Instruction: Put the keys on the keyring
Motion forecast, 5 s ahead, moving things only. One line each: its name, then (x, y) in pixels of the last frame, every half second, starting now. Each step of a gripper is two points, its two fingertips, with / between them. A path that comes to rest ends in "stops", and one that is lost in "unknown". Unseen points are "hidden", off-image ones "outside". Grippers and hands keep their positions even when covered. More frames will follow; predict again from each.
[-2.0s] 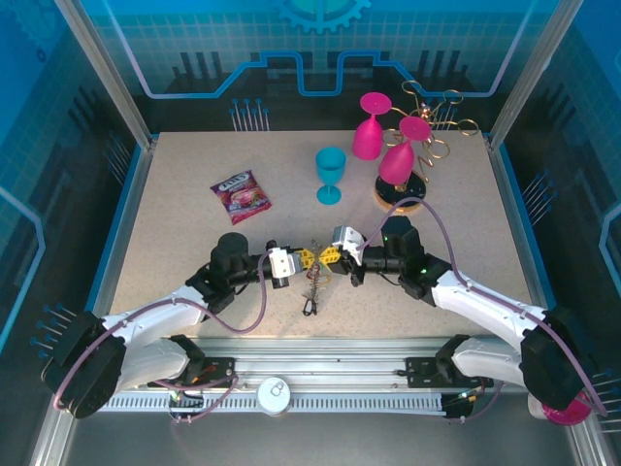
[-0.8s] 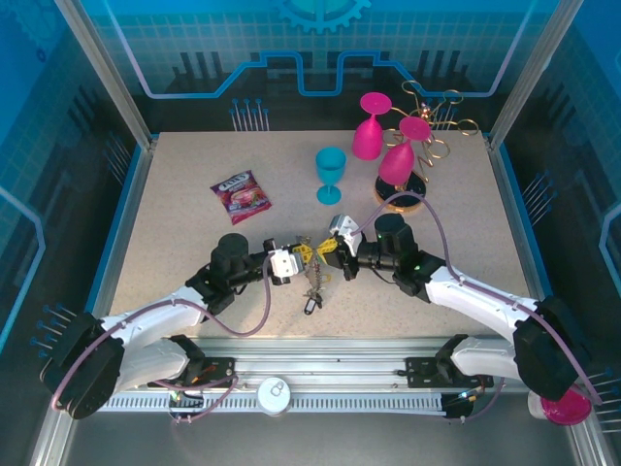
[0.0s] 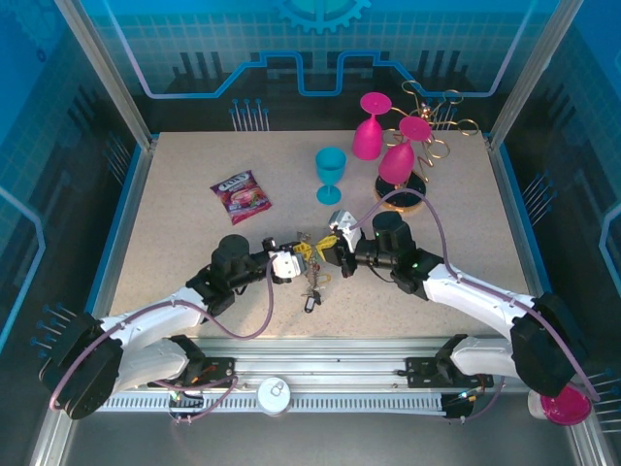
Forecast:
key with green tag: hidden hidden hidden hidden hidden hidden hidden hidden hidden (345, 263) (355, 280)
robot's right gripper: (319, 246)/(319, 246) (318, 233)/(318, 233) (327, 237)/(328, 237) (321, 251)/(321, 250) (320, 249)/(320, 249) (321, 248)/(321, 247) (320, 248)/(320, 248) (319, 247)/(320, 247) (323, 240)/(324, 240) (349, 260)/(349, 260) (352, 274)/(360, 270)

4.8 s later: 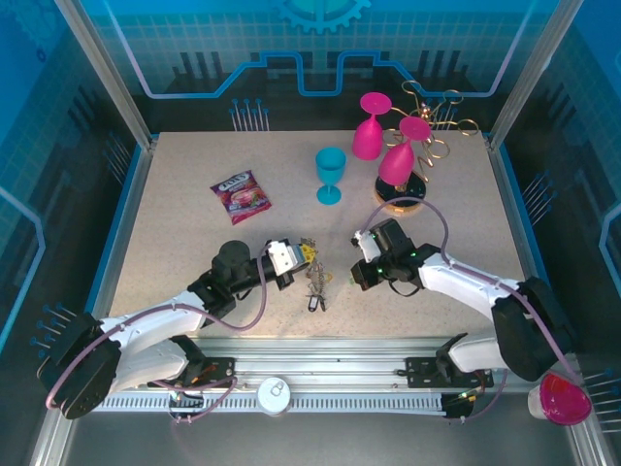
large metal keyring with tagged keys: (314, 273) (313, 271) (315, 274) (316, 276) (316, 273) (316, 278) (314, 282) (311, 285) stops
robot's left gripper: (314, 252)/(314, 252) (311, 248)/(311, 249) (314, 256)/(314, 256) (315, 258)/(315, 258) (311, 252)/(313, 260) (304, 250)/(307, 262) (308, 259)/(309, 266) (309, 264)/(309, 264) (308, 268)/(308, 268) (307, 268)/(307, 269) (300, 265)/(303, 278)
robot's right gripper: (354, 274)/(355, 274) (343, 255)/(350, 249) (325, 261)/(326, 251) (319, 263)/(319, 256) (316, 256)/(316, 256) (320, 259)/(320, 259) (313, 264)/(313, 263) (318, 267)/(319, 256) (314, 272)/(314, 263) (309, 269)/(310, 268) (309, 269)/(309, 269)

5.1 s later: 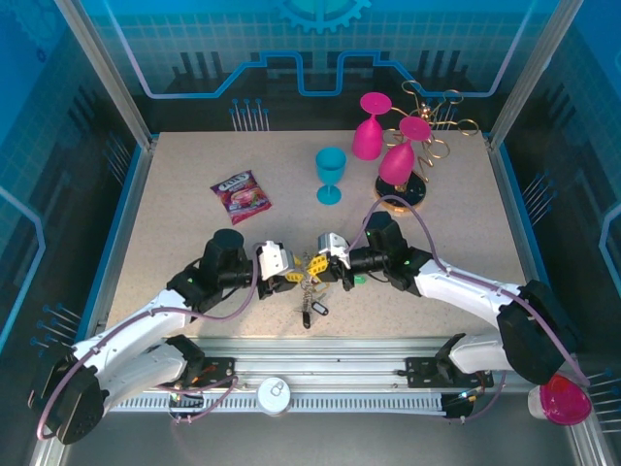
robot's right gripper: (309, 271)/(309, 270) (308, 270)/(308, 269) (314, 274)/(314, 265) (309, 273)/(308, 264) (308, 272)/(308, 268) (307, 272)/(307, 271) (306, 272)/(306, 272) (306, 276)/(305, 267) (315, 270)/(315, 258) (353, 267)/(359, 264) (351, 280)/(359, 279)

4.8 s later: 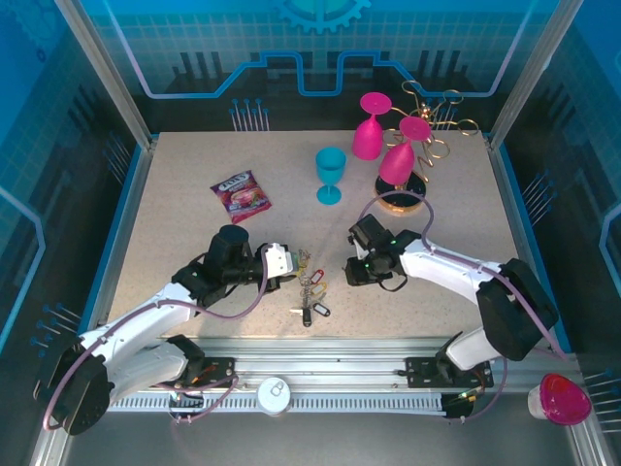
key with green tag: hidden hidden hidden hidden hidden (350, 280) (350, 280) (346, 275) (326, 264) (318, 264) (312, 262)
robot's right gripper: (352, 278)/(360, 277) (352, 281)/(359, 280) (349, 280)/(352, 279) (348, 271)/(349, 271) (352, 272)/(352, 272) (345, 273)/(346, 273) (344, 274)/(346, 274) (344, 266)/(345, 266) (330, 254)/(330, 253) (317, 261)/(317, 261) (310, 256)/(310, 256)

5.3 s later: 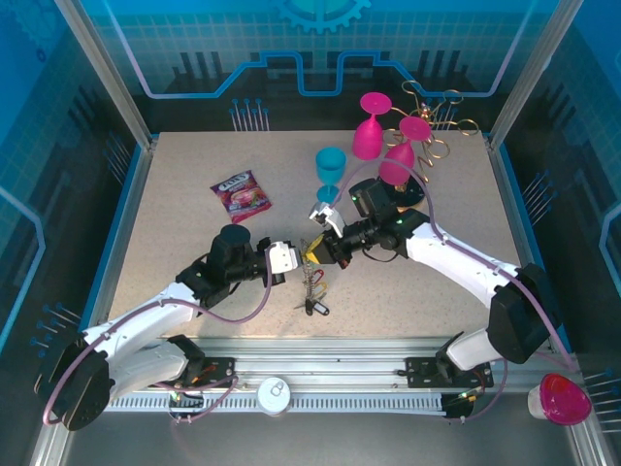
key with green tag: (310, 260) (311, 255) (315, 251) (318, 250) (315, 253) hidden hidden hidden hidden hidden hidden
robot's right gripper: (308, 256)/(308, 255) (310, 246)/(310, 246) (313, 246)/(314, 246) (318, 248)/(318, 247) (313, 249)/(313, 248) (308, 257)/(308, 257) (309, 257)/(309, 256) (314, 260)/(314, 260) stops

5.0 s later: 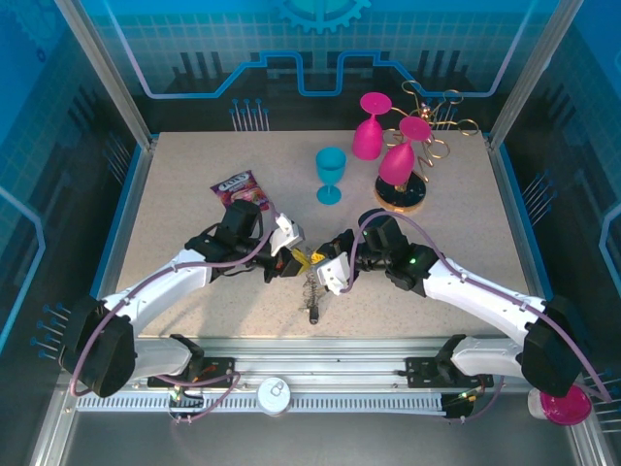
robot's left gripper: (308, 265)/(308, 265) (307, 264)/(307, 265) (307, 259)/(307, 259) stops
robot's right gripper: (314, 258)/(314, 257) (314, 258)/(314, 258) (317, 265)/(317, 265) (316, 265)/(316, 265) (321, 263)/(320, 263) (330, 262)/(330, 262) (340, 278)/(340, 278) (341, 272)/(351, 267) (323, 264)/(325, 253) (315, 263)/(316, 253) (313, 258)/(313, 257)

